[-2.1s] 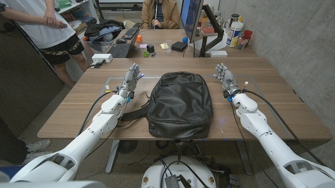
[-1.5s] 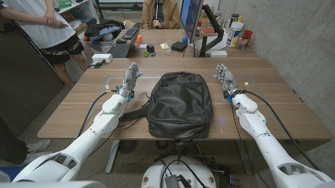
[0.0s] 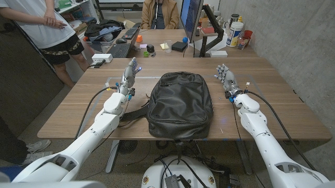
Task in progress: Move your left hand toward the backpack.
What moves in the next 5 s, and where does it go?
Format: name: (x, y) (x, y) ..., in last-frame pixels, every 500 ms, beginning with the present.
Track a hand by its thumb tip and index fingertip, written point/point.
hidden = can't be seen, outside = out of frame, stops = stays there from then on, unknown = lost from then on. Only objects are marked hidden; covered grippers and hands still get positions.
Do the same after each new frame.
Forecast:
left robot hand: (141, 68)/(135, 58) (141, 66)/(135, 56) (141, 64)/(136, 53) (141, 62)/(136, 51) (141, 60)/(136, 49) (141, 59)/(137, 47) (141, 57)/(137, 44) (142, 55)/(138, 42) (143, 54)/(141, 40) (144, 52)/(143, 38) (146, 50)/(145, 36)

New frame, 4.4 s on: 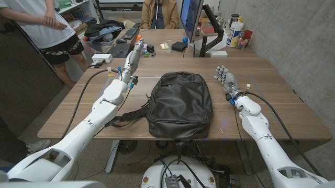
left robot hand: (144, 52)/(142, 38) (146, 50)/(144, 36) (148, 48)/(146, 34) (150, 46)/(149, 32) (153, 44)/(152, 30) (155, 42)/(154, 28) (157, 40)/(157, 27) (159, 39)/(160, 25) (161, 37)/(162, 24) (164, 32)/(164, 22) (165, 30)/(165, 21)

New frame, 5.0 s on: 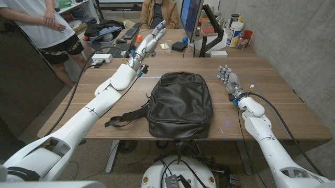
left robot hand: (165, 30)/(165, 21) (168, 30)/(168, 20) (172, 30)/(171, 20) (174, 31)/(174, 20) (176, 32)/(177, 21) (177, 33)/(178, 23) (179, 35)/(180, 24) (181, 37)/(182, 26) (183, 40)/(185, 28) (185, 42)/(188, 30) (186, 44)/(188, 32)

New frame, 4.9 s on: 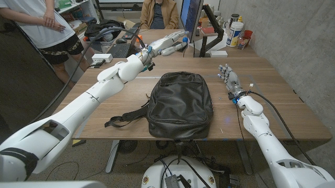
left robot hand: (186, 43)/(188, 32) (186, 45)/(188, 34) (186, 48)/(189, 37) (185, 51)/(189, 39) (185, 52)/(189, 41) (186, 55)/(189, 44) (186, 57)/(189, 47) (186, 59)/(189, 48) (187, 61)/(189, 50) (187, 62)/(190, 53) (187, 64)/(190, 55)

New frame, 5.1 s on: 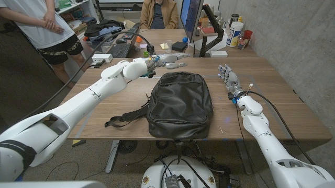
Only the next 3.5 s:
left robot hand: (187, 64)/(190, 55) (187, 66)/(190, 58) (187, 68)/(190, 60) (186, 70)/(190, 62) (185, 72)/(189, 63) (185, 73)/(188, 65) (184, 74)/(187, 66) (184, 75)/(187, 68)

